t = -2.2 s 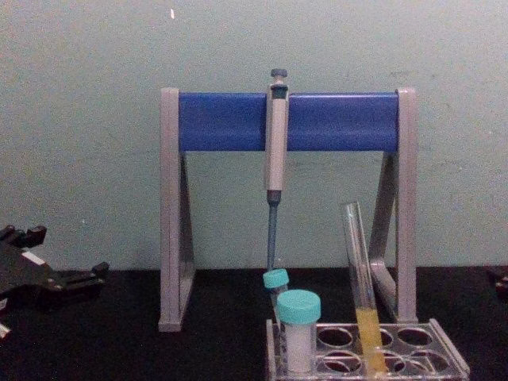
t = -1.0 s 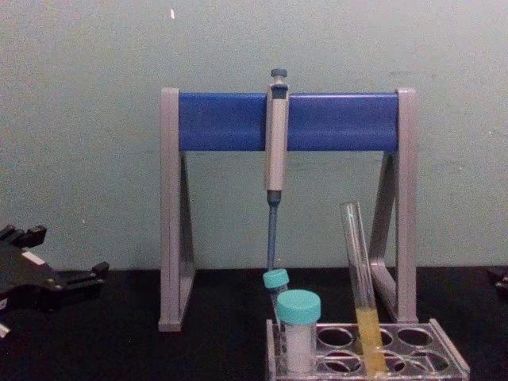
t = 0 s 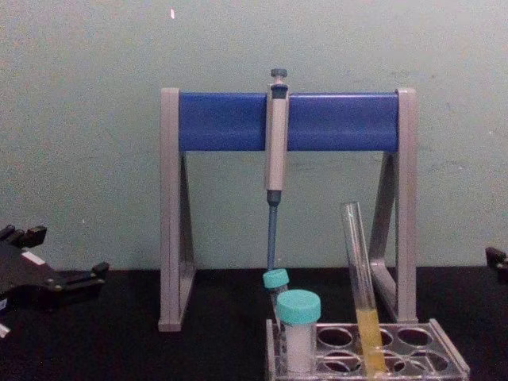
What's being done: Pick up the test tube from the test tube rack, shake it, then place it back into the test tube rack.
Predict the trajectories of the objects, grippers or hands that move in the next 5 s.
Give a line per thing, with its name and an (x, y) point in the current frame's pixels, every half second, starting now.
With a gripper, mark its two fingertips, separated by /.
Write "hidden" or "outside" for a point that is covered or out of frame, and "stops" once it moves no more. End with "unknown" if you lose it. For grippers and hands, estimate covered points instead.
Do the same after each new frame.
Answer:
glass test tube with yellow liquid: (364, 297) (364, 297) (364, 297) (364, 297) (364, 297) (364, 297) (365, 296) (368, 295) (370, 294) (370, 294) (371, 286)
robot's right gripper: (493, 254)/outside (459, 214)/outside (377, 234)/(427, 201) (344, 243)/(392, 216) (327, 250)/(374, 225) (325, 250)/(372, 226) (325, 250)/(372, 226) (332, 245)/(362, 230) (344, 240)/(355, 234) (344, 240)/(356, 234) (346, 230)/(357, 225)

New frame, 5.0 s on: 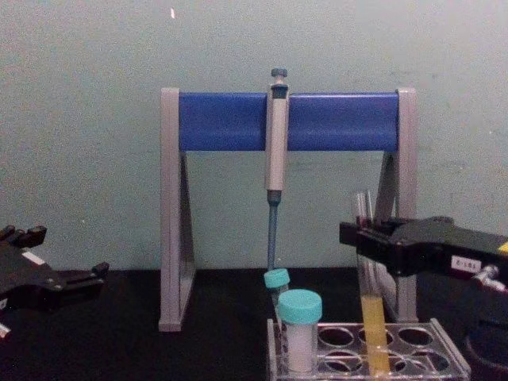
glass test tube with yellow liquid: (371, 286) (381, 248) (390, 210) (394, 180) (378, 183) (414, 179) (433, 167) (404, 160) (414, 174) (455, 183) (415, 164)
robot's right gripper: (346, 230)/(357, 225) (355, 185)/(366, 181) (377, 127)/(389, 125) (381, 115)/(394, 113) (363, 114)/(374, 111) (422, 134)/(433, 128) (415, 106)/(429, 100) (393, 86)/(405, 86) (400, 104)/(409, 102) (436, 116)/(446, 110) (403, 99)/(414, 96)

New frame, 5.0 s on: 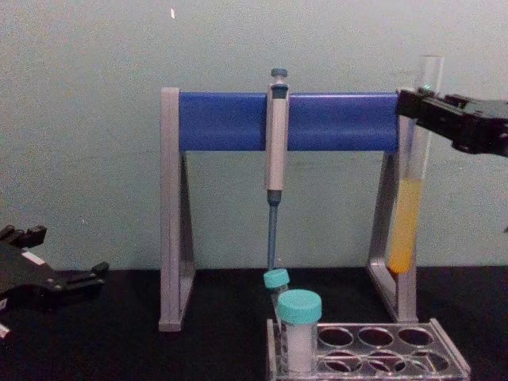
glass test tube with yellow liquid: (415, 164) (383, 165) (429, 195) (439, 187) (408, 185) (417, 197) (431, 197) (424, 198) (419, 202) (400, 209) (379, 221)
robot's right gripper: (403, 99)/(414, 96) (372, 91)/(382, 90) (413, 118)/(420, 115) (424, 122)/(434, 117) (390, 114)/(400, 112) (401, 133)/(410, 128) (414, 130)/(425, 126) (406, 134)/(417, 129) (403, 136)/(413, 131) (389, 141)/(399, 137) (360, 156)/(370, 152)

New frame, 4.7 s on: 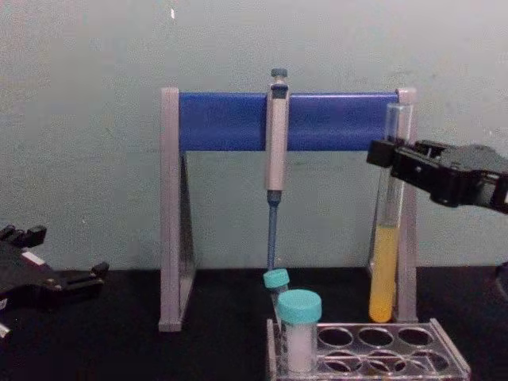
glass test tube with yellow liquid: (390, 213) (371, 227) (371, 238) (371, 252) (370, 267) (369, 277) (369, 287) (369, 294) (370, 295) (364, 296) (362, 297)
robot's right gripper: (374, 147)/(384, 143) (356, 162)/(366, 158) (353, 175)/(363, 171) (351, 191)/(361, 186) (350, 206)/(360, 200) (346, 219)/(356, 214) (343, 232)/(353, 226) (344, 240)/(354, 234) (345, 239)/(355, 233) (344, 239)/(355, 233) (331, 245)/(362, 226)

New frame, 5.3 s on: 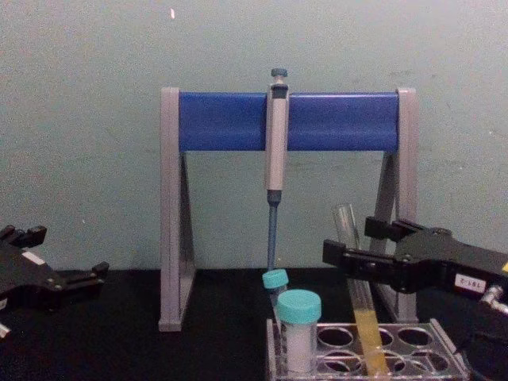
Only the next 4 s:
robot's right gripper: (327, 249)/(368, 224) (330, 236)/(373, 211) (394, 139)/(449, 125) (445, 230)/(506, 215) (440, 265)/(501, 250) stops

